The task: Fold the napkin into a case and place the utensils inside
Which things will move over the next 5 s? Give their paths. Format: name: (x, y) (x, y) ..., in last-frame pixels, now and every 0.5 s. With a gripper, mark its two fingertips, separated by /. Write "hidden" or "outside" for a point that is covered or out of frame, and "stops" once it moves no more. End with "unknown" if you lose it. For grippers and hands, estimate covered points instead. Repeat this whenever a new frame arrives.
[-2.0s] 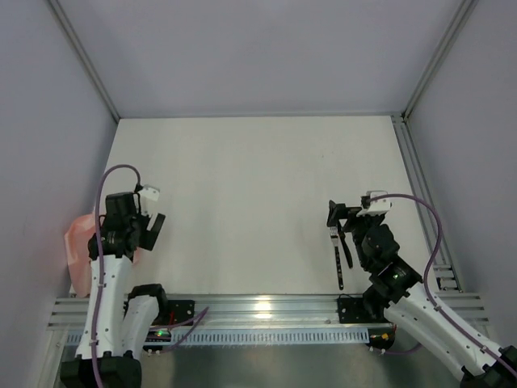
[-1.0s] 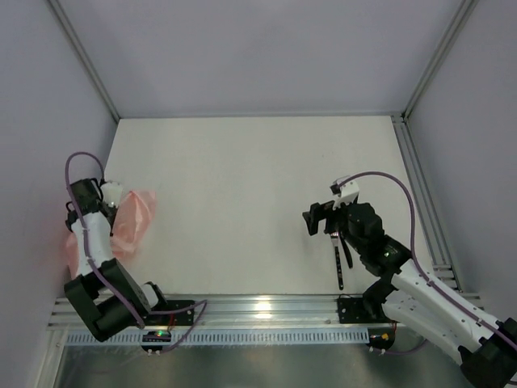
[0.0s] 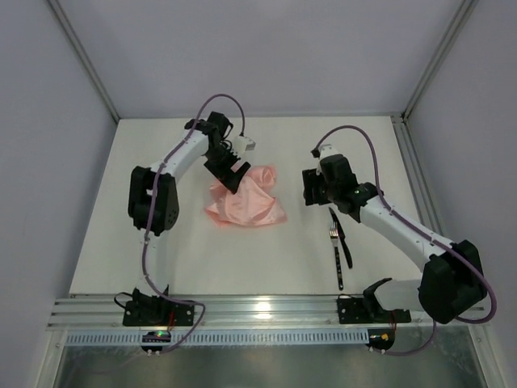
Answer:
pink satin napkin: (246, 198) (236, 201) (232, 202) (232, 200) (233, 194) (228, 188) (204, 207) (195, 216) (195, 216) (197, 215) (215, 209)
robot's left gripper: (221, 178)/(236, 192) (174, 197)/(194, 211) (184, 235)/(200, 252) (202, 229)/(202, 229) (194, 192)/(194, 192) (157, 161)/(157, 161) (187, 156)/(187, 156) (188, 182)/(188, 182) (179, 189)/(179, 189) (148, 168)/(148, 168) (114, 171)/(114, 171)
robot's right gripper: (305, 195)/(321, 191) (278, 212)/(295, 207) (266, 202)/(281, 198) (270, 203)/(270, 203) (276, 166)/(276, 166) (300, 145)/(300, 145) (279, 167)/(281, 166) (253, 225)/(267, 220) (230, 233)/(243, 233) (235, 201)/(235, 201) (283, 147)/(283, 147)

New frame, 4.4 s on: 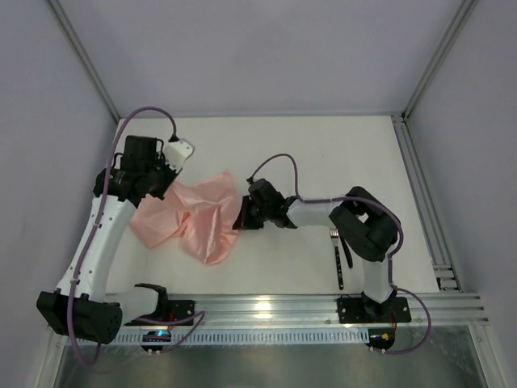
pink satin napkin: (192, 216) (211, 210) (225, 196) (215, 130) (223, 145) (230, 177) (221, 180) (213, 179) (212, 179) (212, 179) (219, 184)
robot's left gripper: (164, 184)/(164, 184) (122, 166)/(122, 166) (130, 176)/(130, 176) (140, 99)/(140, 99) (168, 164)/(168, 164) (178, 217)/(189, 234) (154, 219)/(169, 232) (154, 218)/(170, 231) (160, 229)/(171, 249) (164, 227)/(167, 232) (166, 226)/(166, 226)
robot's right gripper: (234, 226)/(234, 226) (265, 137)/(265, 137) (275, 142)/(275, 142) (271, 82)/(271, 82) (283, 120)/(283, 120) (287, 173)/(287, 173) (260, 158)/(260, 158) (233, 120)/(250, 129) (267, 126)/(281, 125) (246, 170)/(259, 168) (261, 189)/(261, 189)

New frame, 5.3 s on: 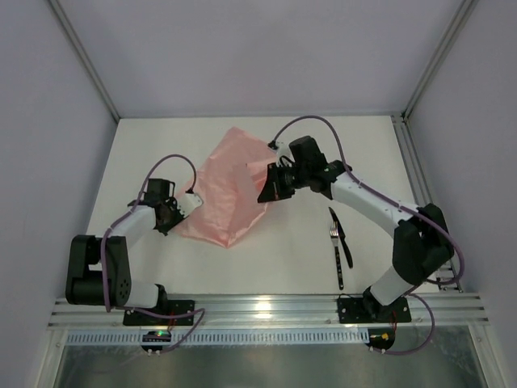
pink satin napkin: (226, 190) (225, 191) (227, 191) (232, 193) (236, 197) (239, 198) (241, 161) (235, 89) (239, 171) (238, 198) (239, 204)
robot's left gripper: (169, 226)/(169, 226) (169, 227)/(169, 227) (152, 212)/(164, 220) (157, 224)/(171, 229) (169, 228)/(169, 228) (171, 229)/(171, 229) (154, 121)/(154, 121) (144, 78)/(144, 78) (171, 213)/(171, 213) (163, 249)/(163, 249) (158, 250)/(171, 257)
robot's right gripper: (259, 200)/(259, 200) (235, 168)/(235, 168) (250, 192)/(250, 192) (276, 210)/(276, 210) (280, 212)/(280, 212) (293, 226)/(293, 226) (269, 102)/(269, 102) (308, 44)/(308, 44) (300, 211)/(300, 211) (302, 236)/(302, 236) (309, 244)/(312, 246)

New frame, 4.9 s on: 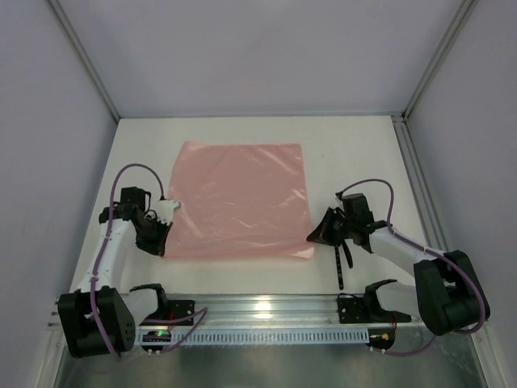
pink satin napkin: (239, 202) (240, 210) (240, 212) (240, 212) (241, 213) (241, 213) (240, 213) (240, 213) (239, 216) (233, 210) (243, 193)
robot's left gripper: (163, 253)/(163, 253) (154, 193)/(158, 195) (175, 160)/(189, 161) (192, 157)/(196, 157) (209, 163)/(219, 169) (213, 166)/(214, 167) (190, 135)/(200, 140) (190, 153)/(202, 157) (197, 157)/(197, 157) (193, 142)/(193, 142) (193, 136)/(193, 136)
robot's right gripper: (308, 239)/(308, 239) (310, 201)/(320, 204) (296, 165)/(296, 165) (291, 164)/(291, 164) (290, 169)/(290, 169) (290, 169)/(290, 169) (305, 122)/(311, 124) (300, 149)/(308, 151) (300, 154)/(300, 154) (306, 144)/(306, 144) (312, 148)/(312, 148)

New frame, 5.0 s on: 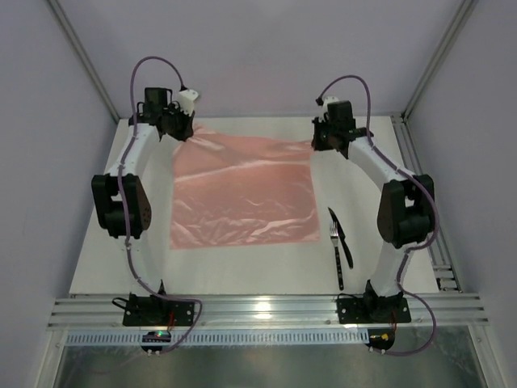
pink satin napkin: (243, 191) (245, 211) (245, 212) (245, 212) (245, 211) (245, 211) (247, 215) (249, 218) stops
robot's left gripper: (194, 134)/(194, 134) (189, 198)/(194, 206) (173, 191)/(183, 201) (171, 203)/(174, 221) (174, 209)/(174, 218) (175, 216)/(175, 216) (169, 206)/(169, 206) (174, 235)/(174, 235) (171, 227)/(173, 241) (168, 213)/(175, 223) (171, 227)/(177, 233)
robot's right gripper: (312, 144)/(312, 144) (303, 210)/(303, 210) (303, 217)/(303, 217) (301, 218)/(301, 218) (299, 215)/(299, 215) (301, 210)/(301, 210) (320, 206)/(320, 206) (325, 230)/(325, 230) (317, 239)/(327, 238) (316, 231)/(323, 231) (315, 247)/(315, 247)

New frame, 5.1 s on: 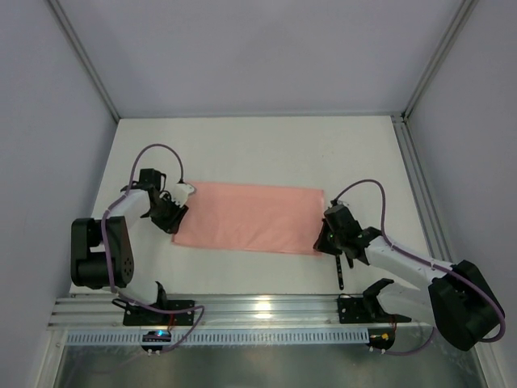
robot's left gripper: (170, 226)/(177, 232) (171, 202)/(178, 207) (195, 187)/(198, 189) (188, 180)/(192, 181) (186, 180)/(193, 183) (183, 179)/(192, 182) (179, 179)/(187, 182) (166, 193)/(177, 196) (169, 208)/(180, 211) (168, 210)/(179, 213) (164, 211)/(175, 213)
robot's right gripper: (315, 246)/(315, 246) (322, 205)/(322, 205) (302, 191)/(302, 191) (307, 182)/(307, 182) (309, 165)/(321, 166) (309, 182)/(321, 184) (311, 184)/(312, 184) (315, 195)/(329, 197) (310, 213)/(320, 216) (306, 215)/(309, 216) (307, 215)/(307, 215)

